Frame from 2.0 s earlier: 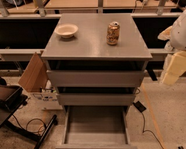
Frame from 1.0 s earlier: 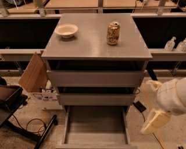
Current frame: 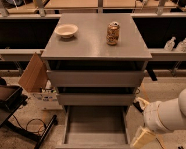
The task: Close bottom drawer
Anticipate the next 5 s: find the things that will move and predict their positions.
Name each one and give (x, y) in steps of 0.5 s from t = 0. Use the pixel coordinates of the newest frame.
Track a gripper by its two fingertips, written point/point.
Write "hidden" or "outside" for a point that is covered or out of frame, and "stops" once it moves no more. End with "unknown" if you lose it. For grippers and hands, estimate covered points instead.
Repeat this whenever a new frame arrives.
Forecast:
robot gripper with yellow fingers: (137, 99)/(133, 147) (135, 111)/(129, 148) (132, 118)/(127, 148) (131, 122)/(127, 148) (129, 125)/(125, 148) (125, 129)/(121, 148) (124, 130)/(119, 148) (123, 141)/(120, 148) (122, 148)/(120, 148) (118, 148)/(117, 148) (115, 148)/(115, 148)

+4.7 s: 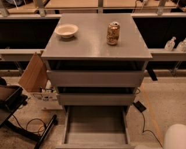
grey bottom drawer: (96, 128) (96, 126) (96, 124) (96, 122) (96, 120) (96, 117) (96, 115) (96, 113) (96, 112) (96, 111) (96, 110)
robot gripper with yellow fingers: (116, 148)/(116, 148) (115, 148)/(114, 148) (113, 148)/(112, 148) (111, 147)/(111, 148) (111, 142)/(111, 145) (111, 137)/(111, 140) (112, 132)/(111, 134) (112, 130)/(111, 133) (112, 128)/(112, 131) (112, 127)/(112, 129) (112, 125)/(112, 128)

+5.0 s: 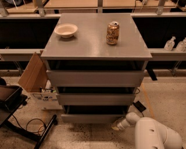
robot gripper with yellow fingers: (112, 125)/(112, 128) (112, 125)/(111, 128) (113, 123)/(111, 131) (114, 121)/(110, 136) (114, 120)/(110, 138) (113, 121)/(110, 133) (114, 123)/(113, 126) (115, 121)/(114, 124) (115, 120)/(115, 122) (115, 117)/(114, 119) (115, 117)/(114, 119)

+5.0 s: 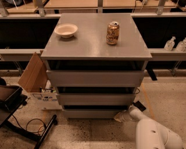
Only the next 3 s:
robot gripper with yellow fingers: (115, 117)/(114, 119) (115, 118)/(114, 120) (124, 111)/(123, 113) (137, 101)/(137, 103) (144, 97)/(144, 99) (145, 97)/(145, 100) (149, 96)/(149, 99)

